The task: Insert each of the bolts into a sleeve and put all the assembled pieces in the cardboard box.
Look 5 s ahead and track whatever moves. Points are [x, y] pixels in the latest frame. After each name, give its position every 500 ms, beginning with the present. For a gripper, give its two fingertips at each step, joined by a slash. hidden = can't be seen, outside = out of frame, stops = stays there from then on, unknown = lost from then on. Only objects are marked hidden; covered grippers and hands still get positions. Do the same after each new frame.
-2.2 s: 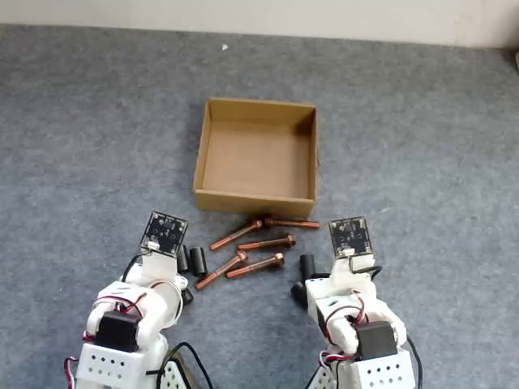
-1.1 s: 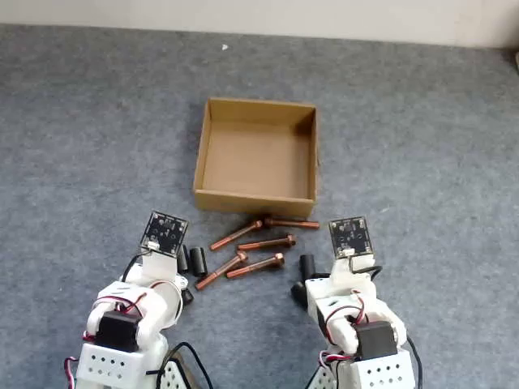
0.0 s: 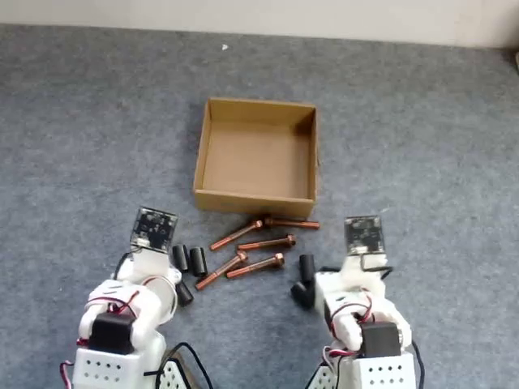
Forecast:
black sleeve: [307, 268] [307, 268] [307, 268] hidden [319, 241] [337, 235] [359, 226] [359, 226] [359, 227] [350, 225] [306, 208]
copper bolt: [222, 270] [222, 270] [222, 270] [222, 270] [222, 270] [222, 270] [222, 270] hidden hidden hidden [200, 182]
left gripper: [149, 268]/[155, 270] [135, 264]/[140, 265] [135, 264]/[140, 265] [132, 261]/[141, 264] [127, 254]/[142, 261] [163, 250]/[181, 262] [210, 246]/[228, 263] [218, 254]/[230, 267] [225, 253]/[232, 262] [220, 214]/[229, 221] [197, 175]/[213, 180]
right gripper: [326, 268]/[336, 268] [319, 253]/[339, 249] [303, 261]/[326, 256] [302, 262]/[323, 258] [309, 247]/[327, 245] [328, 236]/[345, 237] [350, 227]/[367, 229] [350, 227]/[367, 229] [350, 227]/[367, 229] [340, 225]/[359, 223] [296, 211]/[315, 209]

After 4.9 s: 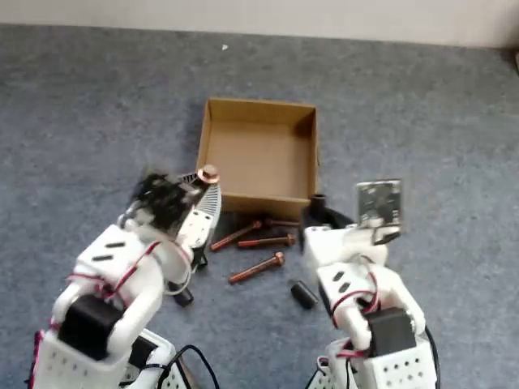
black sleeve: [318, 207] [260, 215] [250, 216] [253, 212] [254, 214] hidden [274, 210] [282, 214] [290, 219] [282, 178] [285, 155]
copper bolt: [202, 186] [194, 165] [209, 165] [235, 174] [244, 182] [256, 194] [276, 211] [284, 215] [292, 220] [283, 179] [285, 157]
left gripper: [200, 180]/[216, 185] [185, 156]/[204, 160] [196, 153]/[216, 156] [220, 161]/[239, 165] [231, 170]/[250, 175] [247, 180]/[264, 187] [254, 198]/[281, 211] [196, 212]/[214, 220] [137, 226]/[148, 228] [124, 232]/[131, 233] [124, 233]/[131, 234]
right gripper: [307, 209]/[327, 209] [250, 220]/[269, 210] [239, 222]/[258, 210] [243, 219]/[261, 205] [244, 220]/[260, 204] [250, 221]/[268, 206] [264, 212]/[287, 199] [271, 215]/[293, 205] [278, 217]/[300, 211] [271, 180]/[291, 175] [276, 161]/[295, 156]

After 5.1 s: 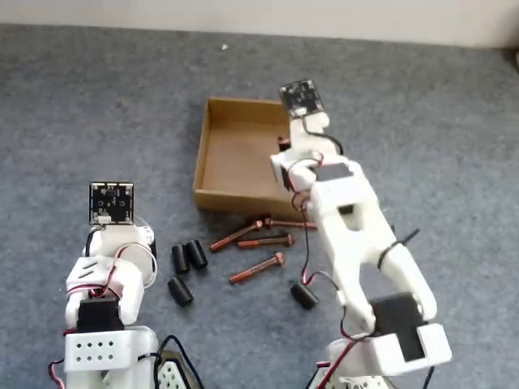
black sleeve: [286, 152] hidden hidden [303, 177] stops
copper bolt: [286, 154] hidden hidden [303, 179] stops
black sleeve: [304, 295] [304, 295] hidden hidden hidden hidden hidden [342, 236] [371, 224] stops
left gripper: [124, 233]/[131, 234] [124, 233]/[131, 234] [124, 233]/[130, 234] [123, 233]/[130, 234] [123, 233]/[130, 234] [123, 233]/[130, 234] [128, 231]/[136, 232] [162, 230]/[172, 236] [228, 237]/[242, 254] [249, 253]/[260, 269] [260, 260]/[266, 270]
right gripper: [278, 159]/[296, 153] [292, 172]/[311, 167] [291, 241]/[312, 230] [291, 296]/[314, 282] [294, 299]/[313, 287] [298, 290]/[315, 280] [308, 261]/[326, 254] [330, 235]/[351, 234] [359, 220]/[382, 225] stops

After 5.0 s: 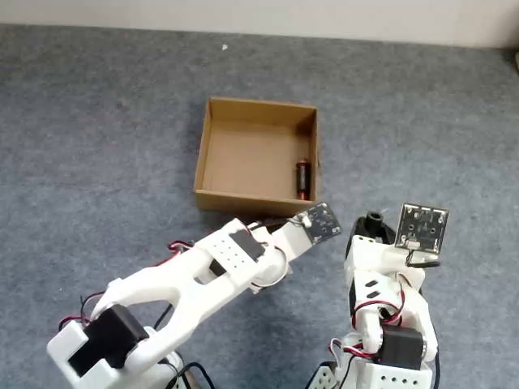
black sleeve: [373, 224] [359, 224] [326, 220] [281, 217] [269, 223] [264, 228] [258, 233] [264, 230] [271, 240] [276, 230] [278, 226]
copper bolt: hidden hidden [230, 199] [216, 184] [225, 175] [239, 181] [252, 187] [259, 193] [267, 204] [257, 200] [251, 198]
left gripper: [260, 260]/[266, 270] [248, 220]/[257, 228] [228, 190]/[240, 197] [210, 176]/[226, 180] [217, 167]/[234, 171] [231, 172]/[247, 176] [245, 177]/[259, 182] [253, 182]/[267, 188] [264, 193]/[277, 201] [251, 189]/[265, 195] [242, 185]/[257, 191]
right gripper: [361, 220]/[384, 225] [348, 220]/[370, 223] [314, 218]/[336, 216] [268, 218]/[290, 207] [256, 223]/[277, 212] [252, 230]/[270, 217] [247, 237]/[264, 221] [254, 233]/[270, 217] [260, 244]/[277, 228] [264, 232]/[284, 220] [264, 226]/[285, 215]

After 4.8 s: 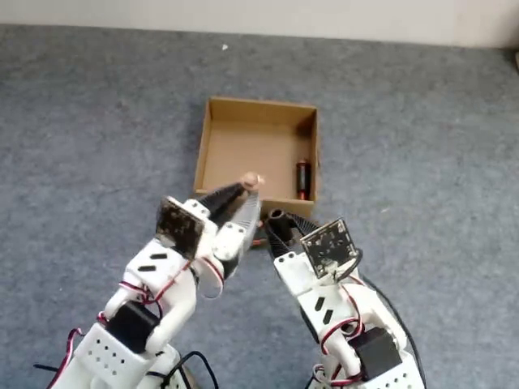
black sleeve: [280, 224] [274, 228] [272, 220] [276, 205] [280, 198] [278, 200] stops
copper bolt: [251, 198] [252, 198] [251, 170] [258, 170] [253, 172] [256, 178] stops
left gripper: [242, 186]/[257, 192] [242, 184]/[258, 190] [237, 165]/[255, 170] [242, 166]/[263, 173] [234, 168]/[257, 174] [237, 174]/[260, 181] [240, 178]/[263, 186] stops
right gripper: [267, 224]/[289, 215] [259, 228]/[281, 216] [257, 219]/[280, 209] [262, 206]/[281, 191] [265, 197]/[286, 183] [264, 200]/[282, 184] [263, 203]/[280, 186] stops

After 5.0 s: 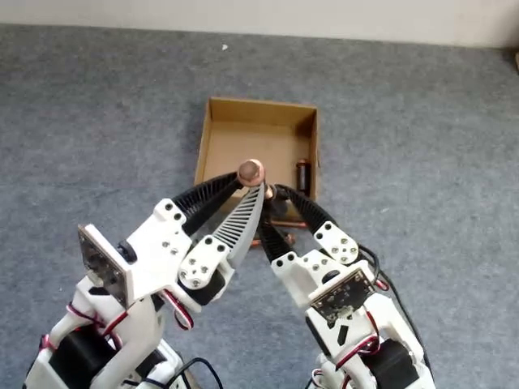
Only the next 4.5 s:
black sleeve: [276, 201] [276, 198] [287, 201] [309, 216] [309, 217] [298, 171] hidden [289, 177] stops
copper bolt: [259, 181] [272, 194] [287, 200] [310, 217] [309, 216] [298, 169] hidden [290, 163] stops
left gripper: [242, 177]/[263, 185] [251, 177]/[276, 192] [232, 188]/[269, 207] [138, 174]/[147, 174] [112, 224]/[119, 224] [119, 236]/[126, 236] [112, 238]/[118, 238] [99, 242]/[106, 241] [93, 244]/[100, 242] [93, 244]/[100, 242]
right gripper: [263, 203]/[278, 186] [263, 201]/[283, 183] [272, 198]/[294, 182] [296, 214]/[318, 203] [298, 216]/[319, 206] [286, 169]/[307, 161] [278, 144]/[301, 141] [239, 159]/[261, 152] [206, 200]/[226, 188] [189, 239]/[209, 227]

